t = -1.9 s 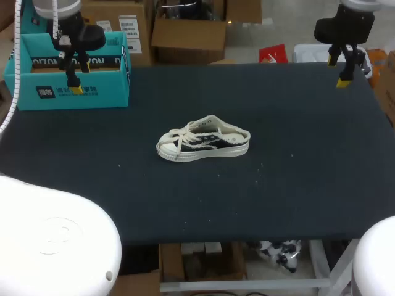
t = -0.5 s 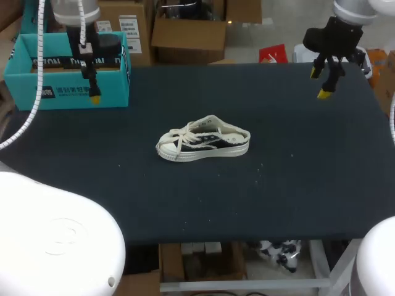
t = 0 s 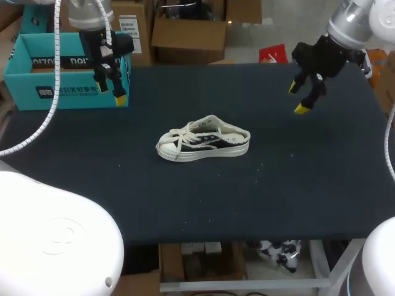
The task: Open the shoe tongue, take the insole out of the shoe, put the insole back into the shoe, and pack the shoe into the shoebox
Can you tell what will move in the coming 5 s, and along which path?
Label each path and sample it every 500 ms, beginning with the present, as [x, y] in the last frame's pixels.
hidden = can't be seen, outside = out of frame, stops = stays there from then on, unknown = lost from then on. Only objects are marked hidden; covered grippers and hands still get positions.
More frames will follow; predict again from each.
robot's left gripper: [112, 93] [115, 94] [142, 104] [165, 112] [179, 115] [183, 116] [186, 117] [197, 118] [209, 124] [210, 130] [212, 131]
robot's right gripper: [297, 99] [295, 100] [274, 111] [257, 128] [250, 136] [242, 139] [240, 142] stops

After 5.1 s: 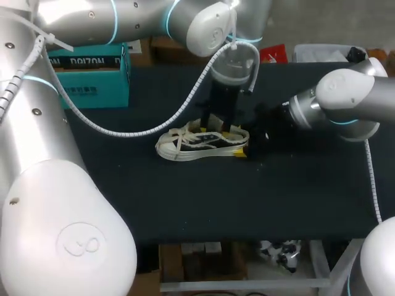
robot's left gripper: [212, 131] [205, 127] [192, 121] [172, 125] [170, 125] [175, 105] [193, 96] [199, 99] [209, 114] [209, 128] [210, 137]

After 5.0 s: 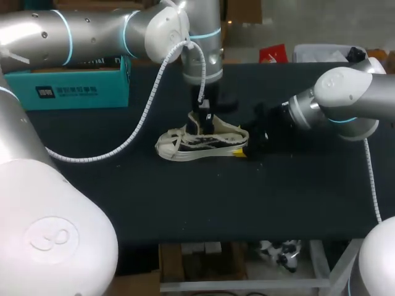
blue and white insole: [204, 142] [204, 142] [204, 142] [204, 141] [204, 140] [205, 139] [205, 138] [208, 135] [212, 130] [215, 129] [217, 128]
robot's left gripper: [210, 137] [211, 145] [210, 146] [211, 146] [212, 141] [213, 136] [216, 134] [219, 121] [221, 119] [222, 117] [228, 120]

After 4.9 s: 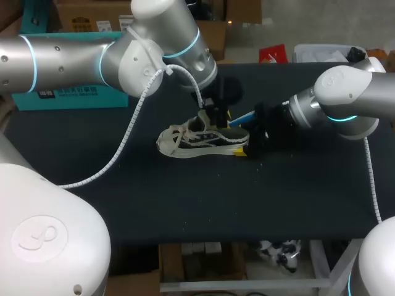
blue and white insole: [217, 128] [220, 128] [223, 125] [227, 120] [231, 112] [235, 94] [232, 76] [205, 70] [171, 76] [157, 84] [152, 89]
robot's left gripper: [227, 120] [232, 123] [235, 117] [237, 110] [236, 99] [236, 79] [237, 62] [199, 54] [161, 64] [150, 71] [137, 79]
robot's right gripper: [238, 141] [238, 141] [238, 141] [238, 141] [242, 139] [257, 136] [263, 120] [248, 104] [232, 104] [228, 106] [218, 109]

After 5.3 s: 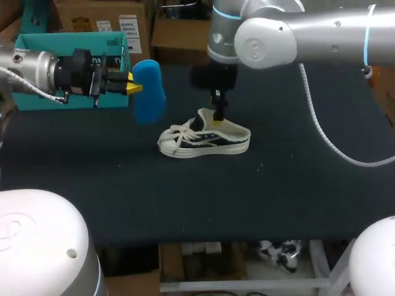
black and white canvas shoe: [204, 135] [204, 135] [205, 134] [208, 133] [210, 139] [212, 146] stops
blue and white insole: [149, 92] [143, 96] [144, 92] [158, 78] [172, 66] [178, 64] [175, 65] [177, 73] [180, 91] [186, 105] [189, 109]
robot's left gripper: [137, 83] [128, 88] [130, 86] [144, 67] [161, 53] [167, 53] [159, 52] [163, 55] [166, 77] [176, 92] [174, 93]
robot's right gripper: [216, 111] [214, 115] [215, 115] [221, 115] [222, 127] [223, 136] [230, 133] [242, 132] [254, 135] [266, 145] [267, 147]

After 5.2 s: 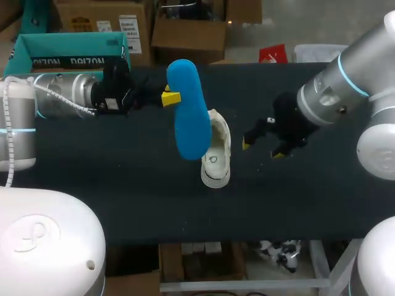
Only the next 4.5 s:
blue and white insole: [189, 110] [189, 110] [189, 110] [189, 110] [189, 110] [194, 113] [204, 121] [215, 129] [220, 134] [223, 137]
robot's left gripper: [174, 93] [174, 93] [174, 94] [174, 94] [174, 94] [177, 97] [189, 114] [203, 124] [206, 126] [202, 129]
robot's right gripper: [263, 149] [255, 146] [255, 140] [251, 139] [246, 140] [244, 141] [236, 147] [232, 150] [236, 151] [237, 153]

